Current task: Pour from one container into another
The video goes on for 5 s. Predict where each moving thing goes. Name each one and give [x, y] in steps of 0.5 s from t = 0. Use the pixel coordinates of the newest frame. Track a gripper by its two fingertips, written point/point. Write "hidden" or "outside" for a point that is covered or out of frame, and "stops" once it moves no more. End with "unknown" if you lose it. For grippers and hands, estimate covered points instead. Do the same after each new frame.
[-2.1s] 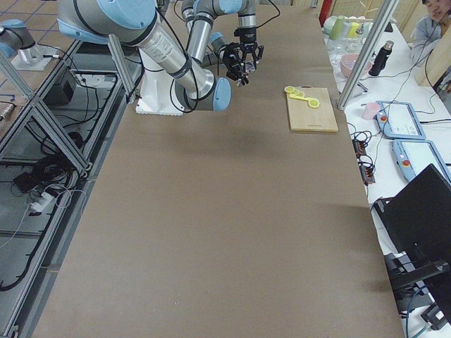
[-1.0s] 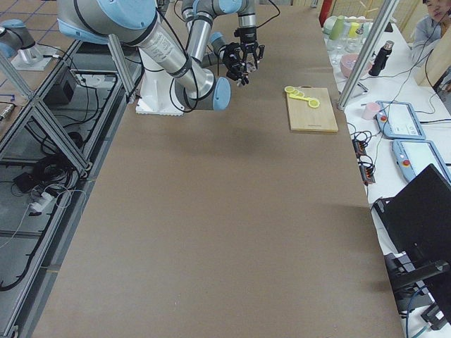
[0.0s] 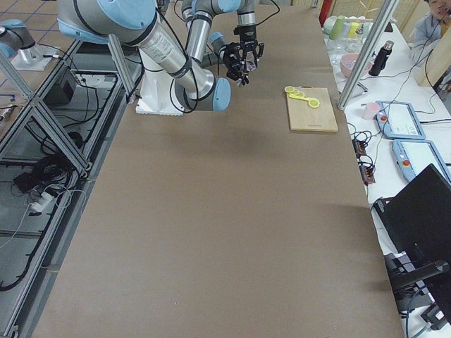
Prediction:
small clear glass cup: [251, 66] [252, 67] [253, 68] [259, 76] [265, 87] [269, 100] [271, 115] [273, 130] hidden hidden hidden
metal jigger: [241, 80] [242, 80] [242, 80] hidden hidden hidden hidden [272, 62] [274, 61] [275, 59] [277, 56]
robot's left gripper: [248, 83]/[245, 85] [248, 83]/[246, 85] [249, 83]/[247, 84] [250, 82]/[248, 83] [252, 81]/[249, 83] [260, 76]/[257, 77] [269, 72]/[267, 73] [278, 68]/[276, 70] [282, 66]/[280, 68] [279, 66]/[277, 68] [284, 62]/[281, 64]
robot's right gripper: [246, 70]/[255, 69] [245, 69]/[255, 67] [248, 73]/[258, 71] [255, 79]/[265, 78] [261, 90]/[272, 90] [262, 106]/[273, 105] [264, 120]/[275, 120] [268, 130]/[279, 132] [271, 140]/[281, 143] [268, 140]/[278, 143] [263, 138]/[272, 142]

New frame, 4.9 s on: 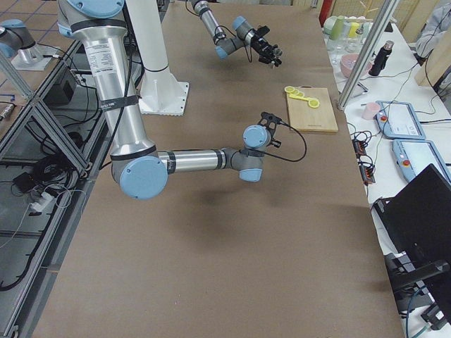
metal jigger: [276, 58] [281, 50] [286, 43] [283, 40] [279, 38] [274, 37] [269, 36] [264, 35] [260, 35] [256, 37] [255, 38]
robot's left gripper: [281, 64]/[279, 66] [291, 52]/[288, 54] [292, 49]/[290, 51] [292, 48]/[291, 50] [287, 43]/[286, 45] [275, 41]/[275, 43] [272, 38]/[272, 40] [269, 35]/[269, 37] [265, 35]/[266, 37] [262, 36]/[263, 37] [260, 37]/[261, 38]
robot's right gripper: [264, 138]/[273, 142] [259, 143]/[268, 147] [258, 150]/[266, 154] [259, 150]/[267, 154] [259, 150]/[267, 154] [257, 152]/[265, 156] [254, 155]/[263, 159] [254, 155]/[263, 160] [251, 153]/[266, 161] [255, 147]/[270, 156] [259, 138]/[275, 147]

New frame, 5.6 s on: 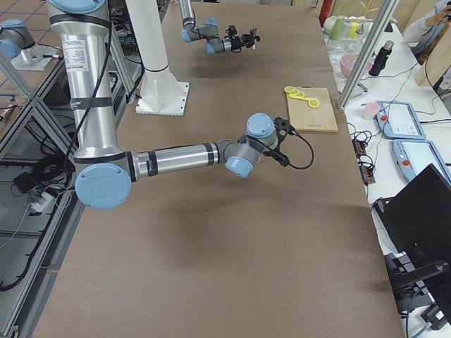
metal jigger: [254, 39] [253, 40] [252, 42] [253, 43] [254, 44] [259, 44] [263, 44] [268, 44] [266, 46] [264, 48] [263, 50]
robot's left gripper: [259, 38]/[260, 39] [258, 39]/[259, 41] [258, 41]/[259, 42] [259, 41]/[259, 43] [260, 43]/[261, 45] [265, 42]/[266, 43] [272, 42]/[273, 43] [273, 42]/[274, 43] [272, 43]/[273, 45] [269, 47]/[270, 48] [268, 48]/[269, 50]
robot's right gripper: [267, 150]/[283, 163] [273, 171]/[284, 190] [266, 196]/[267, 219] [257, 209]/[254, 232] [255, 213]/[252, 236] stops

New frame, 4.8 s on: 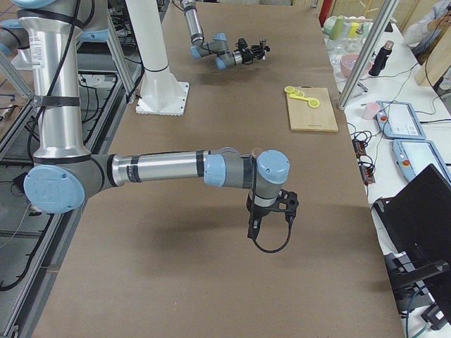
metal jigger: [263, 49] [262, 51] [261, 52] [259, 54] [258, 55] [256, 56] stops
robot's left gripper: [269, 48]/[270, 49] [268, 49]/[269, 50] [266, 51]/[267, 52] [264, 53]/[265, 54] [263, 54]/[264, 56] [262, 55]/[263, 56] [261, 56]/[262, 57] [261, 56]/[262, 58] [259, 55]/[262, 60] stops

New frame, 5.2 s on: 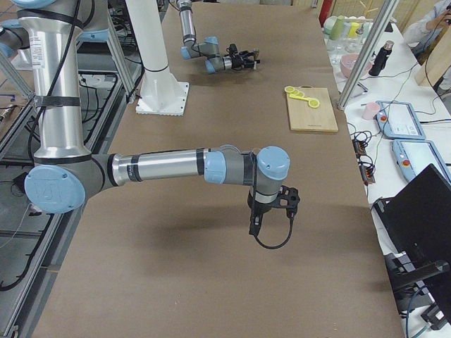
robot's left gripper: [256, 53]/[260, 61] [256, 53]/[260, 61] [255, 53]/[259, 61] [252, 51]/[256, 59] [252, 50]/[255, 58] [251, 48]/[254, 55] [249, 41]/[251, 49] [248, 34]/[251, 42] [249, 32]/[252, 41] [251, 31]/[254, 41] [257, 30]/[260, 41]

